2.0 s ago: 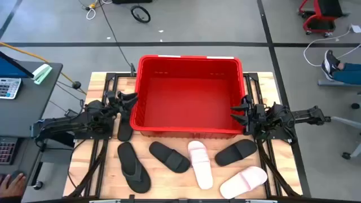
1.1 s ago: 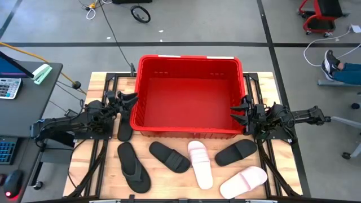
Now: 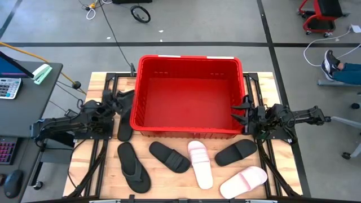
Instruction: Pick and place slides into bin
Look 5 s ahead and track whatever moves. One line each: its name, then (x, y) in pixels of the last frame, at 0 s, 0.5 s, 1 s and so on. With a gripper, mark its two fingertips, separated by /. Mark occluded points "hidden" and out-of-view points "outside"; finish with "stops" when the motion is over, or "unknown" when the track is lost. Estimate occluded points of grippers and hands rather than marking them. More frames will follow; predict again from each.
red plastic bin: (190, 96) (190, 96) (190, 96) (190, 96) (190, 96) (190, 96) (192, 96) (195, 96) stops
black flip-flop: (127, 118) (127, 118) (127, 118) (127, 118) (127, 118) (127, 118) (128, 118) (128, 118) (130, 118) (125, 111) (132, 91)
left gripper: (135, 90)/(134, 95) (118, 76)/(118, 83) (104, 80)/(105, 86) (114, 93)/(114, 102) (123, 107)/(122, 117) (126, 110)/(122, 121) (130, 109)/(124, 119) (132, 110)/(130, 116) (133, 108)/(131, 113) (128, 101)/(127, 106) (133, 84)/(132, 89)
right gripper: (231, 107)/(231, 114) (252, 95)/(250, 100) (257, 89)/(255, 93) (243, 84)/(241, 90) (228, 79)/(227, 87) (221, 79)/(220, 87) (220, 79)/(219, 88) stops

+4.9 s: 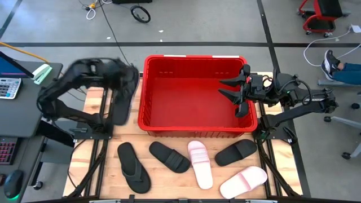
black flip-flop: (125, 95) (161, 75) (166, 87) (166, 94) (161, 94) (162, 97) stops
left gripper: (127, 87)/(125, 92) (159, 70)/(157, 76) (166, 81)/(164, 86) (167, 86)/(166, 91) (163, 85)/(162, 90) (162, 87)/(164, 92) (160, 88)/(168, 94) (157, 86)/(166, 93) (151, 89)/(162, 86) (135, 86)/(146, 87) (132, 125)/(142, 124)
right gripper: (219, 81)/(218, 90) (219, 81)/(218, 90) (218, 83)/(217, 91) (217, 84)/(216, 93) (217, 85)/(216, 93) (217, 85)/(216, 93) (217, 86)/(215, 94) (216, 87)/(215, 96) (206, 101)/(208, 109) (183, 134)/(187, 142) (185, 128)/(188, 135)

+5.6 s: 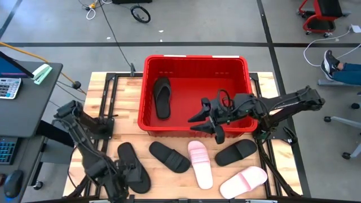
black flip-flop: (134, 168) (134, 168) (134, 170) (133, 182) (150, 160) (168, 93) (192, 86) (188, 92) (184, 91) (181, 94) (180, 101)
left gripper: (127, 171)/(137, 167) (129, 172)/(138, 167) (132, 175)/(138, 171) (136, 183)/(140, 180) (153, 163)/(152, 157) (169, 99)/(165, 95) (191, 91)/(188, 87) (190, 92)/(187, 88) (189, 89)/(185, 83) (188, 85)/(183, 77) (187, 82)/(182, 73)
right gripper: (188, 121)/(190, 128) (191, 133)/(194, 140) (192, 136)/(195, 144) (191, 134)/(194, 142) (206, 112)/(209, 119) (230, 94)/(231, 101) (228, 91)/(230, 99) (226, 95)/(227, 103) (224, 99)/(225, 106) stops

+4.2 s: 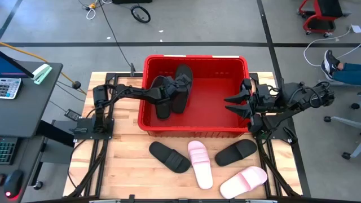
black flip-flop: (182, 89) (181, 96) (180, 101) stops
left gripper: (188, 86)/(184, 79) (188, 83)/(182, 75) (191, 61)/(185, 61) (168, 47)/(169, 42) (141, 38)/(149, 24) (141, 41)/(149, 27) (141, 43)/(150, 29) (144, 58)/(153, 45) (151, 97)/(161, 87) (157, 136)/(170, 128) (163, 156)/(175, 148)
right gripper: (223, 100)/(225, 107) (225, 99)/(227, 106) (229, 100)/(230, 105) (213, 95)/(214, 99) (193, 90)/(195, 91) (189, 93)/(191, 96) (187, 94)/(188, 96) (190, 94)/(192, 96) (199, 105)/(201, 107) (209, 116)/(211, 118) (213, 123)/(215, 124)

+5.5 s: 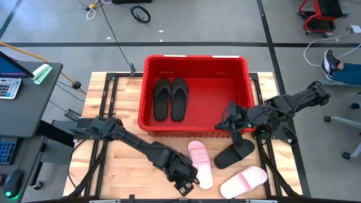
black slide sandal: (235, 154) (235, 154) (235, 154) (235, 154) (235, 154) (235, 154) (239, 153) (237, 142) (228, 118) (215, 80) (206, 76)
left gripper: (166, 164)/(178, 155) (166, 164)/(178, 155) (167, 163)/(179, 154) (168, 163)/(181, 153) (169, 160)/(182, 150) (166, 149)/(175, 141) (158, 134)/(161, 130) (161, 131)/(164, 127) (165, 122)/(168, 118) (170, 71)/(172, 66) (165, 38)/(167, 34)
right gripper: (214, 127)/(216, 129) (236, 149)/(240, 158) (235, 148)/(240, 158) (234, 147)/(240, 158) (235, 147)/(242, 158) (237, 148)/(242, 156) (239, 148)/(243, 154) (237, 137)/(240, 142) (229, 111)/(231, 116) (215, 77)/(217, 82) (205, 77)/(208, 79)

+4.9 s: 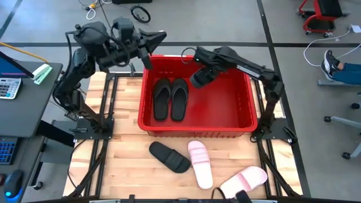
black slide sandal: (206, 75) (204, 82) (199, 83) (196, 84) (196, 90) (196, 88) (197, 88) stops
left gripper: (165, 37)/(166, 32) (166, 43)/(167, 39) (165, 45)/(166, 41) (165, 45)/(166, 42) (165, 46)/(166, 43) (166, 47)/(167, 43) (166, 49)/(167, 45) (166, 50)/(167, 46) stops
right gripper: (205, 76)/(208, 78) (204, 81)/(208, 83) (197, 87)/(201, 88) (195, 90)/(198, 91) (193, 95)/(197, 96) (192, 93)/(197, 94) (192, 93)/(198, 94) (192, 93)/(200, 94) (192, 92)/(202, 93) stops

